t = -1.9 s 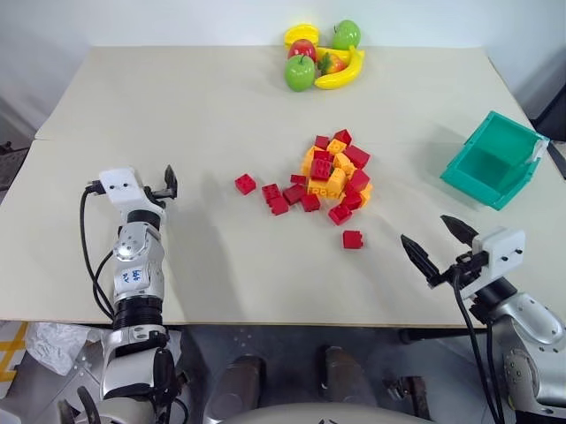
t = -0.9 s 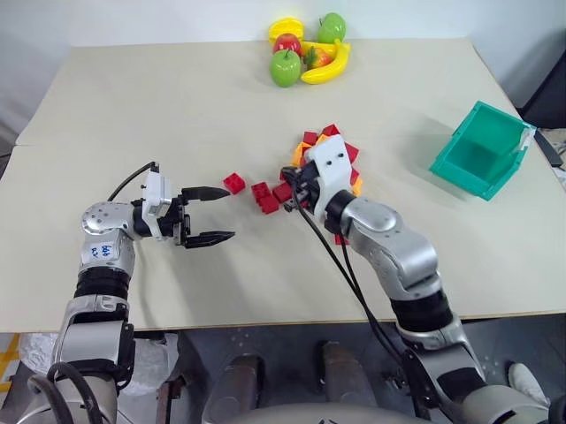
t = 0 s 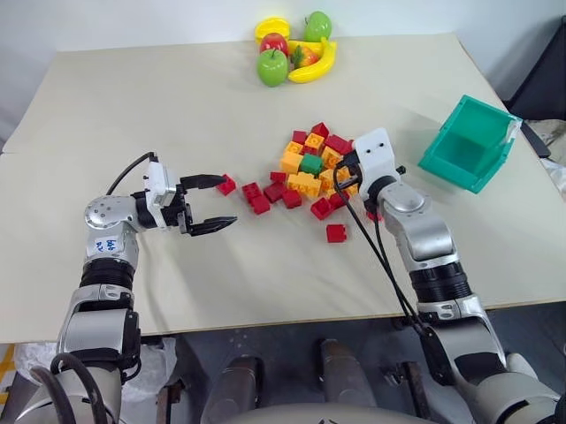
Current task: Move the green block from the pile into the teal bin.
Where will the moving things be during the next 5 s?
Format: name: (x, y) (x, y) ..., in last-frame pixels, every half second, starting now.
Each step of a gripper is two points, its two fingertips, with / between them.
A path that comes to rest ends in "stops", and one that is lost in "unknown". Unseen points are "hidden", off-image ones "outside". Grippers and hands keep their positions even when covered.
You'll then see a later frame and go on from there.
green block: (310, 164) (321, 165) (322, 165) (318, 163) (310, 163) stops
right gripper: (347, 172)/(355, 162) (362, 179)/(378, 161) (377, 181)/(406, 153) (331, 168)/(355, 142) (297, 167)/(317, 141) (281, 180)/(299, 150) (288, 174)/(305, 147) (294, 168)/(312, 144) (296, 165)/(315, 142) (298, 170)/(311, 147) (286, 186)/(301, 157)

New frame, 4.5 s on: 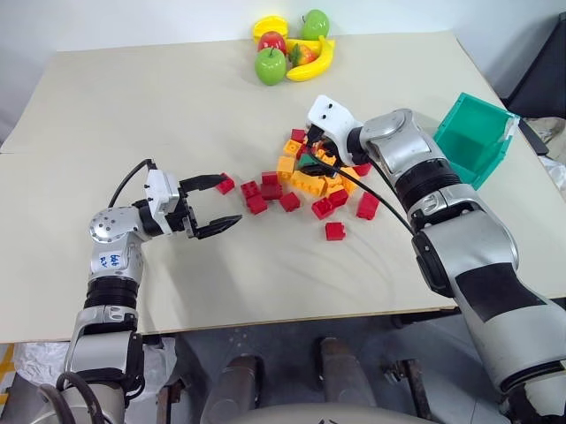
green block: (307, 163) (310, 164) (318, 164) (324, 165) (322, 160) (320, 158) (320, 160) (320, 161) (315, 163) (311, 169) (323, 152)
long orange block: (308, 182) (311, 186) (316, 185) (319, 184) (316, 179) (311, 180) (314, 179) (318, 177) (310, 185) (280, 202) (266, 209)
small red block: (323, 208) (325, 208) (325, 208) (324, 208) (324, 208) (325, 208) (325, 208) (325, 208) (324, 208) (314, 223) (311, 234)
right gripper: (298, 170)/(311, 147) (286, 186)/(301, 157) (294, 182)/(309, 153) (300, 182)/(315, 153) (300, 178)/(318, 148) (300, 176)/(320, 145) (307, 172)/(327, 144) (318, 161)/(335, 138) (314, 167)/(328, 144) (307, 182)/(318, 156) (316, 164)/(328, 142)

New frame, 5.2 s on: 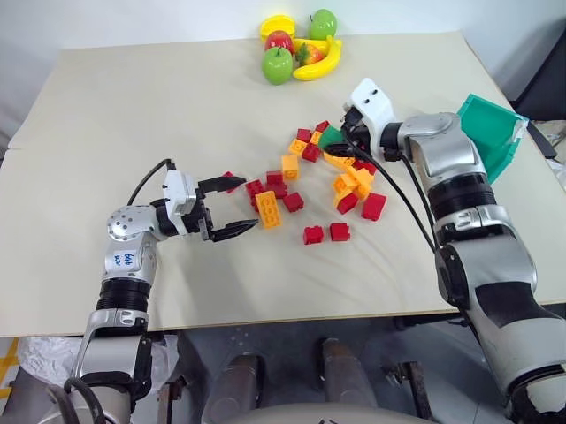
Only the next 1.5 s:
green block: (331, 139) (502, 119) (505, 134) (493, 149)
left gripper: (247, 180)/(259, 220) (306, 169)/(318, 209) (269, 161)/(285, 196) (223, 160)/(241, 189)
right gripper: (323, 148)/(335, 131) (494, 132)/(502, 110) (459, 188)/(473, 159) (413, 245)/(433, 208)

